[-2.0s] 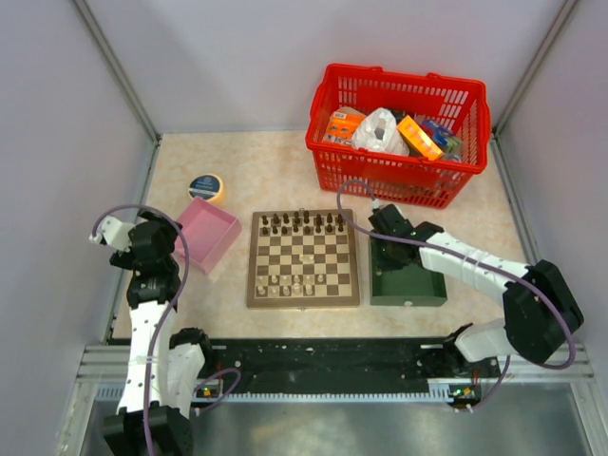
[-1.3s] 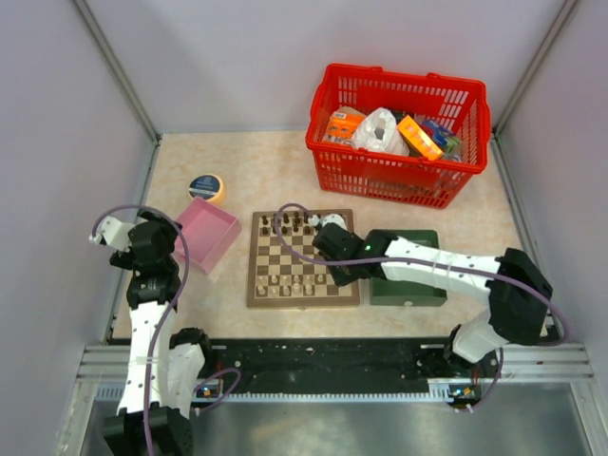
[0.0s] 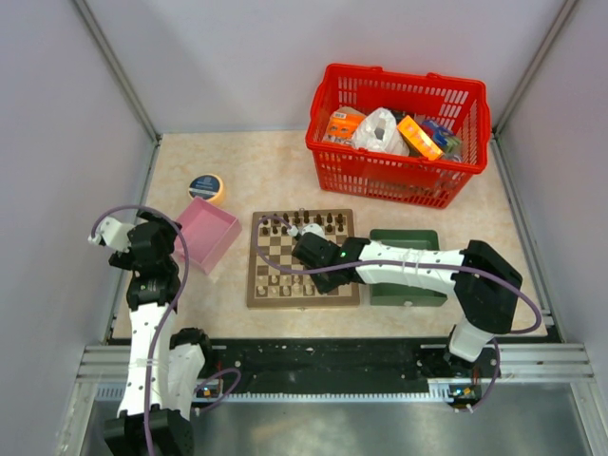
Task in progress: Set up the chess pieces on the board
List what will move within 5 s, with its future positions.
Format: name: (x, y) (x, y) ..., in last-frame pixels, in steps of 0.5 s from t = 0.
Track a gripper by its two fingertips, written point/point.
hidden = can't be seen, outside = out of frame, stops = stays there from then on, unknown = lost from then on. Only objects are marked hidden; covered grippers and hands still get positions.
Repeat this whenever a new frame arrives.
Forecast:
robot's right gripper: (321, 285)/(323, 284) (320, 285)/(323, 284) (318, 286)/(322, 284) (318, 287)/(322, 284) (315, 284)/(322, 280) (299, 253)/(307, 248) (296, 251)/(303, 246) stops

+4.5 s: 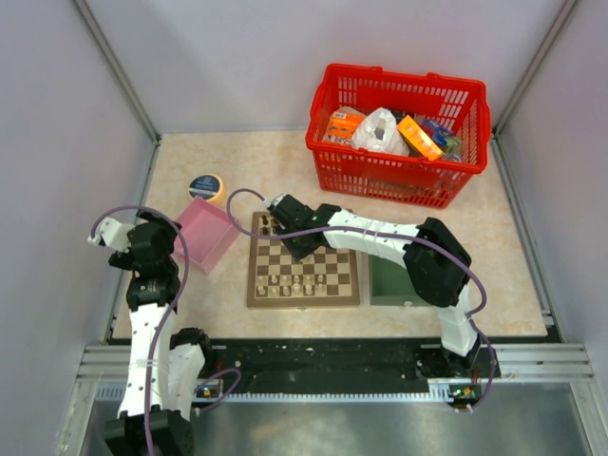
robot's right gripper: (296, 255)/(303, 250) (297, 255)/(303, 251) (297, 255)/(303, 251) (298, 256)/(303, 252) (300, 257)/(303, 255) (303, 244)/(306, 242) (332, 261)/(335, 259) (330, 272)/(333, 270) (330, 276)/(333, 274) (329, 278)/(334, 276) (331, 270)/(341, 265)

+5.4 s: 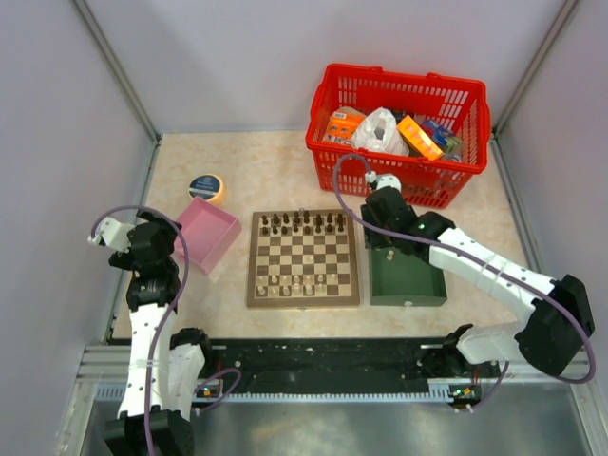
robot's right gripper: (367, 236)/(381, 234) (375, 244)/(389, 242) (375, 243)/(388, 241) (376, 244)/(385, 242) (377, 243)/(383, 242) (380, 243)/(385, 242) (365, 238)/(369, 237) (338, 276)/(342, 274) (333, 284)/(337, 282) (331, 286)/(335, 284) (327, 288)/(337, 283)

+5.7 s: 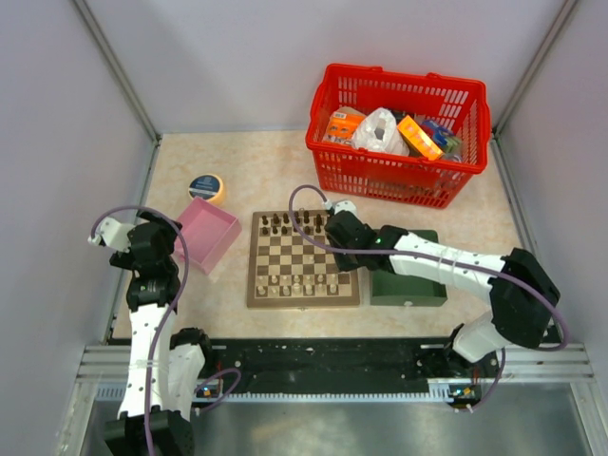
robot's right gripper: (337, 262)/(344, 260) (320, 257)/(330, 253) (308, 260)/(318, 255) (308, 260)/(314, 256) (308, 258)/(314, 255) (308, 258)/(313, 255) (310, 256)/(313, 254) (332, 248)/(334, 246) (344, 271)/(347, 270) stops

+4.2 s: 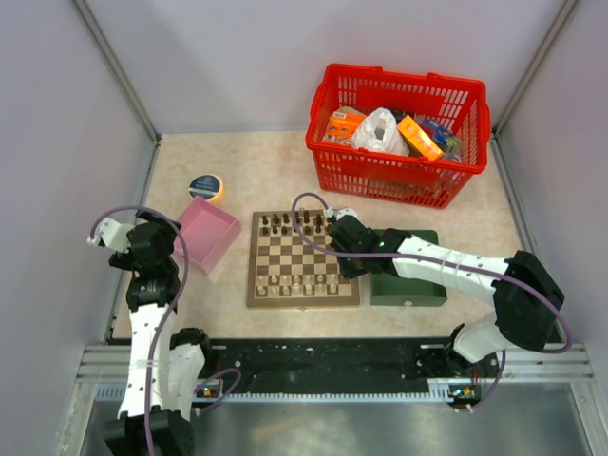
robot's right gripper: (343, 270)/(346, 269) (342, 274)/(345, 273) (342, 274)/(345, 273) (342, 274)/(345, 273) (341, 275)/(346, 273) (346, 264)/(358, 260) (389, 249)/(402, 249) (385, 254)/(397, 253) (387, 253)/(395, 253) (389, 252)/(393, 252) (386, 245)/(389, 244)

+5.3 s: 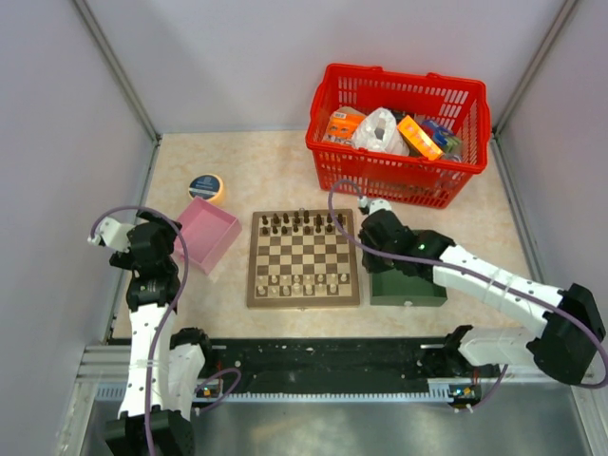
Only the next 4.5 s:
robot's left gripper: (145, 248)/(163, 219) (145, 248)/(163, 219) (145, 248)/(163, 219) (145, 248)/(163, 219) (145, 248)/(163, 219) (146, 248)/(163, 219) (146, 249)/(163, 220) (148, 249)/(165, 220) (156, 242)/(174, 214) (155, 238)/(174, 210)
robot's right gripper: (365, 262)/(368, 261) (350, 284)/(353, 283) (345, 286)/(348, 285) (342, 285)/(346, 284) (342, 285)/(345, 284) (342, 286)/(346, 285) (340, 288)/(349, 284) (360, 249)/(380, 246) (424, 226)/(453, 237) (425, 225)/(457, 238)

